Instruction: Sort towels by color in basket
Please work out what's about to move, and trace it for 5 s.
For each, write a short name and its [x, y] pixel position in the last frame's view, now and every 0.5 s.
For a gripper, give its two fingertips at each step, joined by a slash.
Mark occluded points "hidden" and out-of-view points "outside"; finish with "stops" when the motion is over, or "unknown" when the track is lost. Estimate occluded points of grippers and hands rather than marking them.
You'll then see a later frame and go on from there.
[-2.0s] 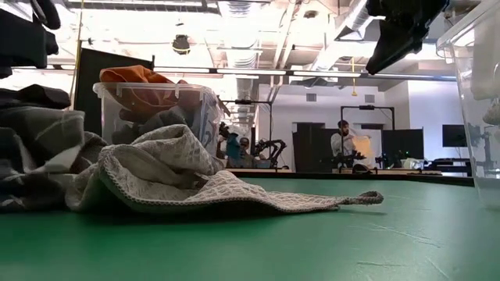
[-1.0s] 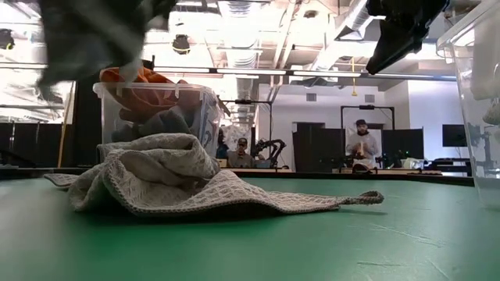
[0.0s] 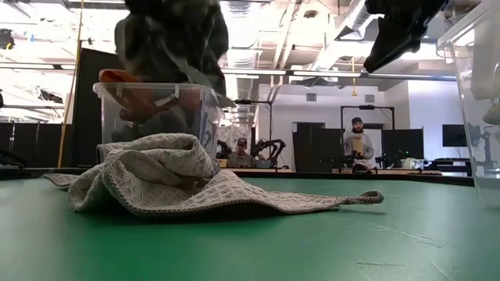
dark gray plaid towel: [173, 48] [166, 99] [166, 108] [167, 109] [170, 92] stops
light gray waffle towel: [181, 181] [181, 181] [181, 181] [181, 181] [181, 181] [181, 181] [181, 181] [181, 181] [182, 184] [184, 188] [186, 191]
left gripper: [162, 16]/[169, 14] [150, 98]/[156, 95] [164, 113]/[170, 111] [166, 116]/[174, 114] [169, 81]/[175, 78] [176, 60]/[181, 58] [175, 37]/[181, 35] [167, 37]/[173, 33] [158, 86]/[182, 80] [150, 146]/[195, 138] [145, 186]/[189, 176]
right gripper: [364, 67]/[370, 73] [362, 62]/[367, 69] [362, 62]/[367, 69] [362, 62]/[367, 69] [362, 61]/[367, 68] stops

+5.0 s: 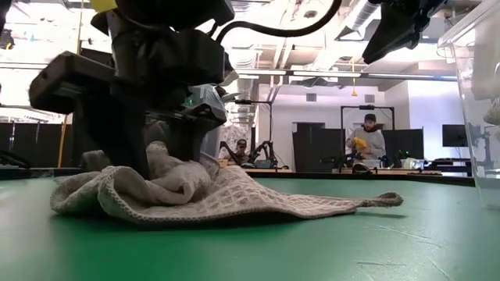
dark gray plaid towel: [170, 92] [170, 92] [170, 92] [170, 92] [170, 92] [170, 94] [168, 98] [166, 102] [164, 105] stops
light gray waffle towel: [186, 191] [187, 193] [173, 117] [173, 30] [147, 28] [130, 52] [140, 67] [149, 83] [156, 94] [158, 98] [154, 94]
left gripper: [145, 186]/[189, 176] [141, 186]/[159, 180] [153, 66]/[162, 62] outside outside [139, 32]/[146, 29] [155, 60]/[161, 56] [170, 87]/[177, 84] [180, 105]/[186, 102] [182, 109]/[188, 106] [182, 90]/[188, 88]
right gripper: [362, 57]/[367, 64] [362, 55]/[367, 62] [362, 52]/[367, 59] [362, 52]/[366, 59] [358, 50]/[363, 58] [353, 48]/[358, 56] [349, 51]/[354, 58] [345, 54]/[349, 60] [341, 56]/[345, 61] [338, 54]/[342, 60] [336, 52]/[340, 59]

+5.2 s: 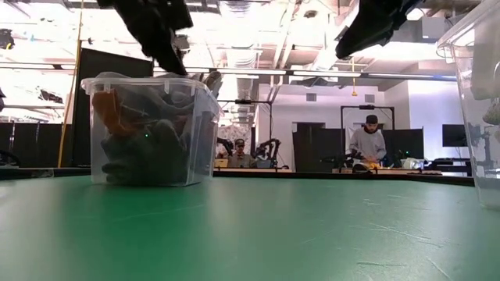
light gray waffle towel: [152, 91] [152, 90] [153, 94] [157, 94] [163, 92] [168, 91] stops
left gripper: [182, 76]/[187, 74] [152, 69]/[157, 65] [158, 102]/[165, 99] [153, 87]/[160, 84] [143, 59]/[149, 56] [133, 30]/[137, 27] [115, 45]/[119, 41] [111, 39]/[119, 39] [117, 12]/[128, 34] [131, 20]/[140, 42] [136, 27]/[145, 48]
right gripper: [335, 52]/[339, 59] [343, 24]/[346, 31] [346, 19]/[349, 25] [357, 15]/[360, 22] [371, 11]/[373, 19] [385, 7]/[386, 16] [409, 15]/[406, 24] [424, 23]/[420, 33] [418, 27]/[414, 37] [411, 44]/[406, 53] [406, 62]/[403, 71]

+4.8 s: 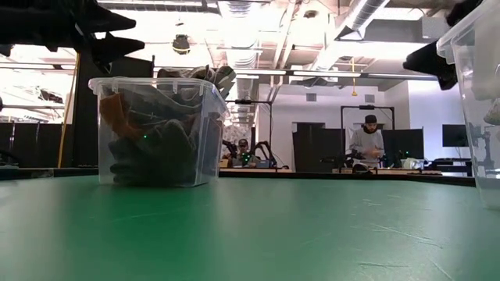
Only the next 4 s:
left gripper: [136, 24]/[145, 45] [136, 30]/[145, 52] [121, 75]/[125, 73] stops
right gripper: [407, 58]/[403, 66] [405, 69]/[403, 79] stops

